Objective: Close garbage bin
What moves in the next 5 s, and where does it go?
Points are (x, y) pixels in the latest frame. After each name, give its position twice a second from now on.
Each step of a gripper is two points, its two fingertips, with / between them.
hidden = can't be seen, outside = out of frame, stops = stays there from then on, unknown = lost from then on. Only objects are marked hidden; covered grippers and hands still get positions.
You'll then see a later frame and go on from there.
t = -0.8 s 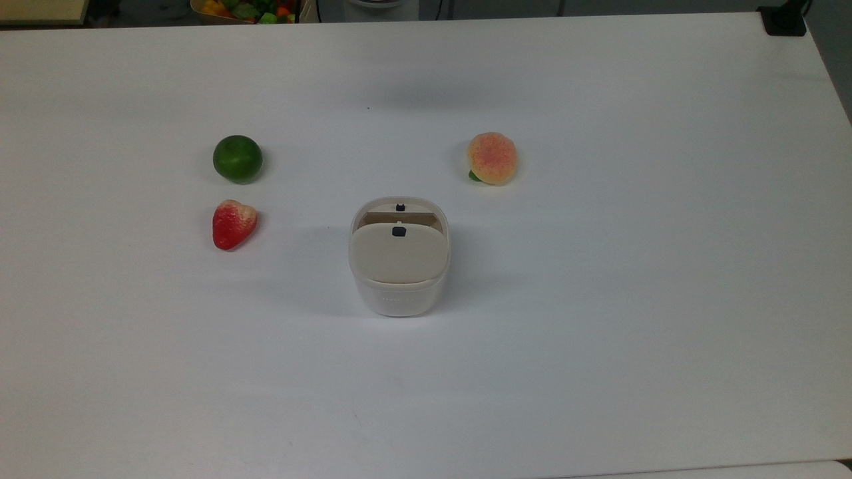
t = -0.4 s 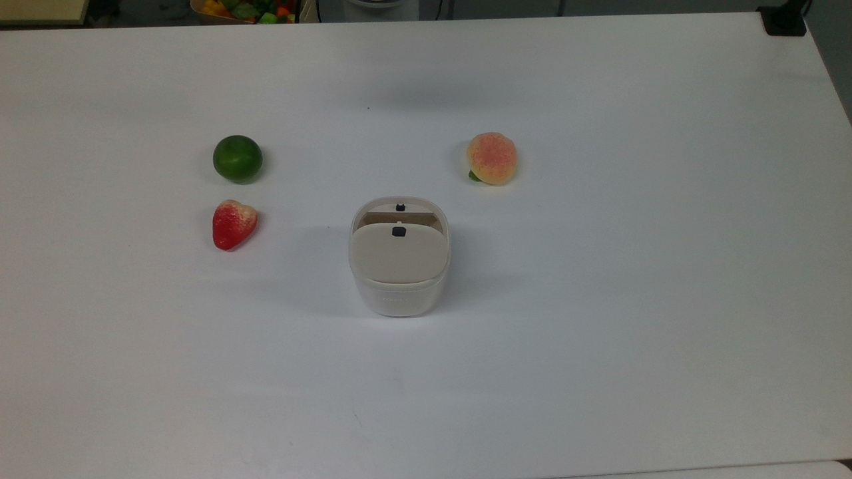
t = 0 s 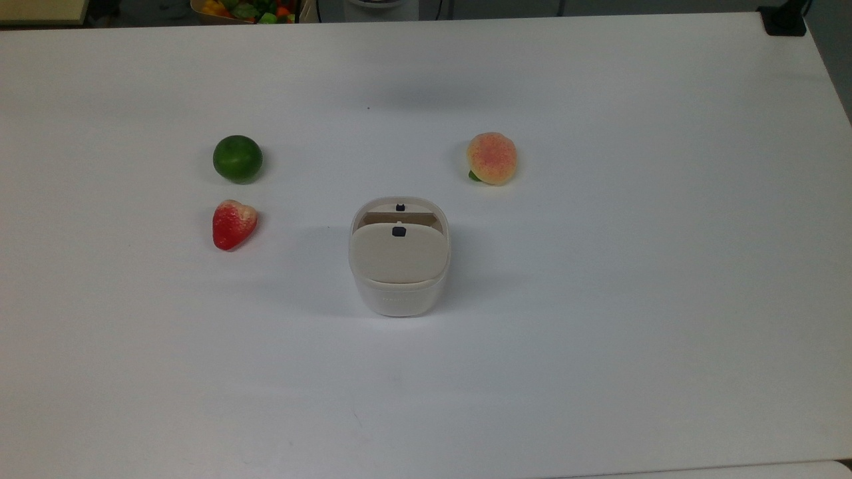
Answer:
gripper: outside (322, 9)/(333, 8) (338, 24)/(339, 23) (337, 69)/(338, 69) (353, 130)/(354, 130) (377, 187)/(377, 187) (392, 229)/(393, 228) (397, 250)/(398, 250) (397, 249)/(398, 249) (400, 229)/(401, 229) (401, 216)/(401, 216)

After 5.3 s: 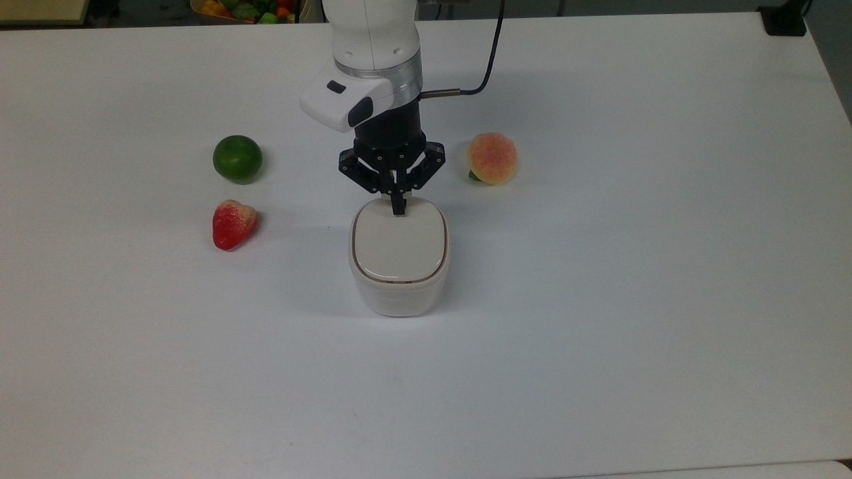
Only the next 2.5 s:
gripper: (400, 214)/(401, 214) (398, 215)/(399, 215) (398, 215)/(399, 215) (395, 209)/(396, 209) (376, 141)/(403, 139) (341, 49)/(417, 40)

